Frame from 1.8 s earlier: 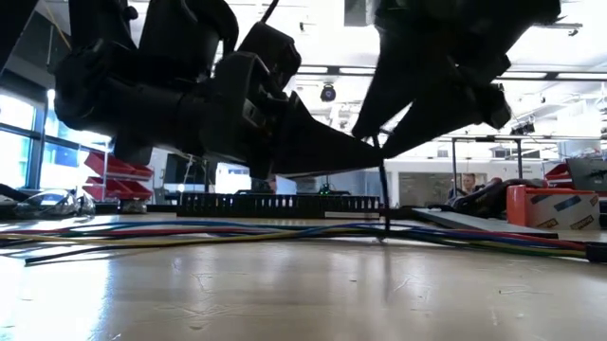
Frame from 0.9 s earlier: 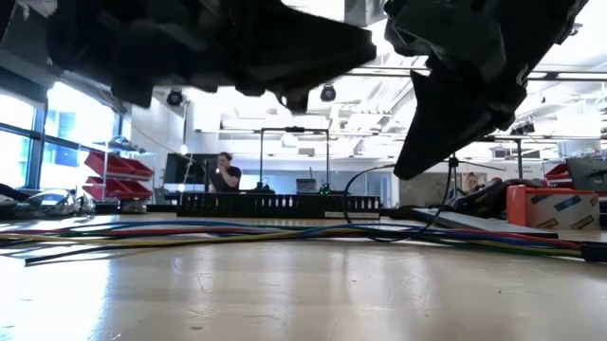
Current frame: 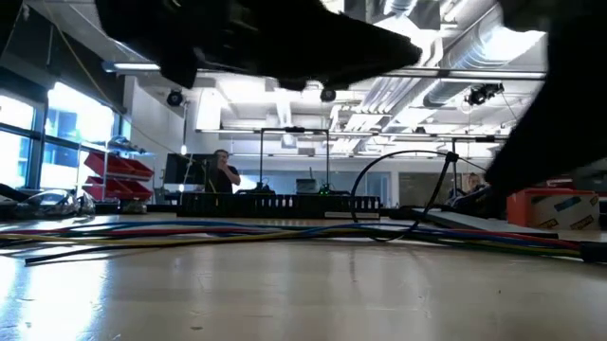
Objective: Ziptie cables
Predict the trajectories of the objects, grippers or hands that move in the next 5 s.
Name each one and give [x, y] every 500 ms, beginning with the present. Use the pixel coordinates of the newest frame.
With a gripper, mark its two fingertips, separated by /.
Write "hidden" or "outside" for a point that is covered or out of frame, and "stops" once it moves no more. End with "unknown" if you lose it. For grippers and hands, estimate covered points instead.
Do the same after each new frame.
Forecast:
multicolored cable bundle: [299, 234] [299, 234] [299, 234] [299, 234] [298, 233] [296, 225] [294, 211] [292, 202] stops
black zip tie: [403, 194] [400, 193] [397, 192] [395, 192] [391, 190] [379, 188] [380, 188] [382, 189] stops
robot's left gripper: [417, 51]/[410, 43] [473, 98]/[470, 95] [449, 132]/[439, 132] [460, 156]/[453, 159] [454, 154]/[454, 154] [406, 164]/[405, 164] [394, 177]/[394, 177] [393, 179]/[393, 179] stops
robot's right gripper: [488, 186]/[497, 191] [458, 174]/[464, 175] [453, 176]/[453, 176] [451, 175]/[451, 175] [452, 176]/[452, 176] [554, 252]/[554, 252] outside outside [520, 131]/[533, 143] [412, 216]/[429, 213] [414, 198]/[428, 193]

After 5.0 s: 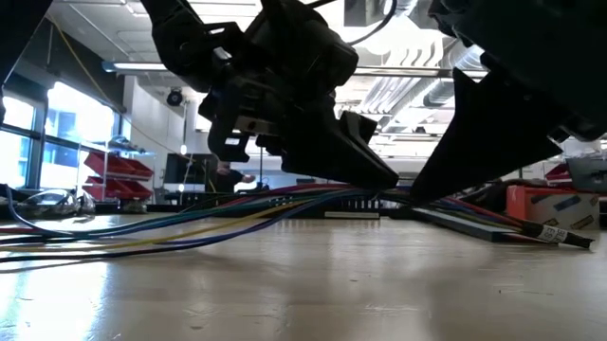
multicolored cable bundle: [292, 200] [292, 202] [285, 212] [287, 222] [289, 231] [289, 235] [293, 236] [294, 236] [293, 236] [292, 236] [287, 235]
black zip tie: [385, 191] [384, 194] [391, 202] [426, 190] [460, 177] [455, 191] [385, 210] [411, 215] [463, 219] [460, 231] [444, 227]
robot's left gripper: [391, 181]/[391, 181] [391, 182]/[390, 182] [384, 196]/[384, 196] [373, 212]/[373, 212] [348, 207]/[333, 210] [324, 171]/[317, 171] [326, 160]/[328, 154] [315, 176]/[318, 172] [308, 175]/[314, 170] [293, 177]/[300, 176] [275, 198]/[278, 199]
robot's right gripper: [414, 198]/[428, 193] [399, 196]/[405, 195] [444, 234]/[444, 234] [554, 289]/[554, 289] outside outside outside [540, 168]/[519, 177] [573, 252]/[548, 251] [543, 260]/[533, 258] [532, 249]/[524, 249]

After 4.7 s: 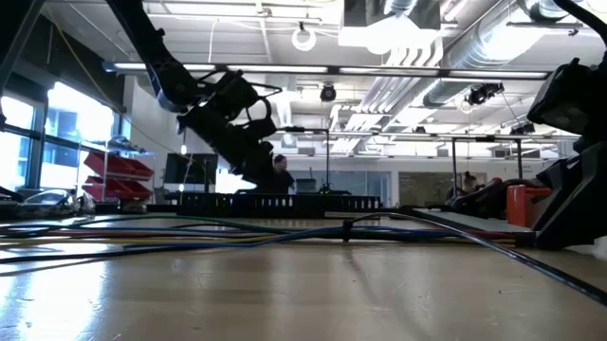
multicolored cable bundle: [292, 236] [284, 234] [276, 233] [270, 232] [267, 224] [260, 195] [260, 180] [257, 166] [251, 151] [250, 141] [254, 136]
black zip tie: [460, 231] [434, 225] [407, 218] [388, 254] [383, 240] [368, 170] [323, 115] [346, 92] [417, 87] [444, 90] [442, 99]
black slotted cable duct: [279, 206] [279, 205] [279, 205] [281, 205] [281, 206] [284, 207] [300, 209] [308, 209] stops
flat black duct cover: [474, 224] [477, 225] [479, 225] [480, 225] [481, 226] [486, 226] [513, 228] [526, 229] stops
robot's left gripper: [281, 190]/[287, 190] [273, 207]/[273, 207] [276, 197]/[276, 197] [266, 185]/[263, 197] [264, 193]/[264, 194] [267, 200]/[267, 200] [281, 190]/[281, 191] [278, 104]/[268, 98] [220, 112]/[196, 109] [252, 94]/[257, 91] [283, 143]/[304, 162]
robot's right gripper: [538, 256]/[529, 254] [527, 243]/[525, 243] [532, 201]/[530, 201] [504, 201]/[503, 201] [500, 200]/[499, 200] [488, 102]/[487, 102] [475, 39]/[475, 39] [448, 4]/[447, 5] outside outside outside

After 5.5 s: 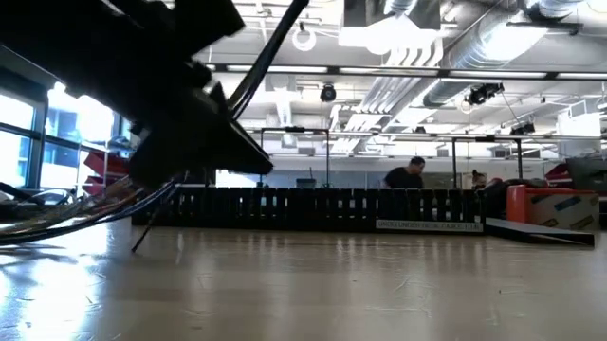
multicolored cable bundle: [237, 102] [194, 27] [211, 115] [236, 148] [261, 181] [266, 192] [267, 177] [261, 162] [244, 136] [242, 141] [254, 170]
black zip tie: hidden hidden [123, 149] [156, 171] [188, 193] [237, 192] [255, 186] [241, 183] [193, 165] [197, 171] [253, 198]
robot's left gripper: [270, 162]/[274, 168] [188, 96]/[188, 96] [162, 155]/[162, 155] [164, 185]/[163, 185] [147, 187]/[141, 190] [174, 161]/[170, 162] [276, 132]/[268, 132] [293, 160]/[294, 168] [238, 160]/[237, 161] [201, 171]/[200, 171] [206, 178]/[204, 179]
robot's right gripper: outside outside [376, 54]/[376, 54] [412, 82]/[412, 82] [431, 97]/[431, 97] [432, 86]/[432, 86] [408, 43]/[408, 43] [386, 23]/[386, 23] outside [383, 56]/[383, 56] [402, 94]/[402, 94]

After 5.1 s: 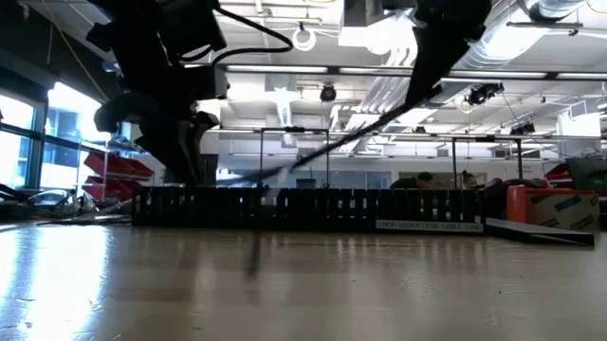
multicolored cable bundle: [256, 176] [274, 203] [285, 211] [292, 214] [295, 215] [297, 216] [288, 216] [267, 216] [254, 217] stops
black zip tie: [264, 204] [308, 160] [329, 108] [353, 106] [351, 106] [349, 106] [342, 103] [329, 98] stops
black slotted cable duct: [308, 209] [309, 209] [311, 209] [313, 209] [316, 209] [317, 209] [304, 209] [274, 209] [258, 208] stops
robot's left gripper: [200, 182]/[197, 183] [199, 177]/[193, 178] [218, 133]/[212, 131] [240, 135]/[238, 133] [246, 219]/[241, 223] [239, 177]/[238, 178] [242, 208]/[234, 210] [176, 226]/[176, 226] [181, 194]/[172, 191] [250, 99]/[252, 94] [262, 134]/[262, 134]
robot's right gripper: [408, 101]/[408, 101] [431, 129]/[431, 129] [482, 183]/[481, 182] [483, 119]/[472, 116] [507, 60]/[495, 71] [506, 70]/[494, 78] [505, 66]/[492, 75] [487, 49]/[480, 64] [484, 126]/[494, 125] [456, 170]/[482, 155] [409, 190]/[423, 176]

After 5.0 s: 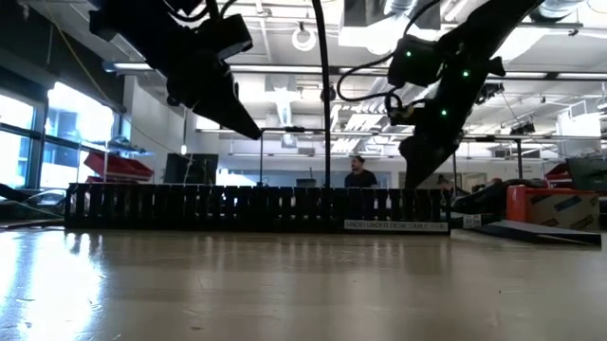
flat black duct cover: [531, 231] [531, 231] [531, 231] [528, 232] [517, 232] [506, 232] [484, 231] [478, 221] [476, 208] [475, 195] [463, 170]
robot's right gripper: [409, 190]/[423, 176] [440, 195]/[452, 182] [437, 177]/[467, 175] [429, 205]/[463, 204] [416, 222]/[450, 219] [408, 199]/[441, 199] [412, 222]/[447, 221] [412, 225]/[439, 223] [407, 208]/[425, 209] [396, 183]/[411, 188] [404, 187]/[413, 193]

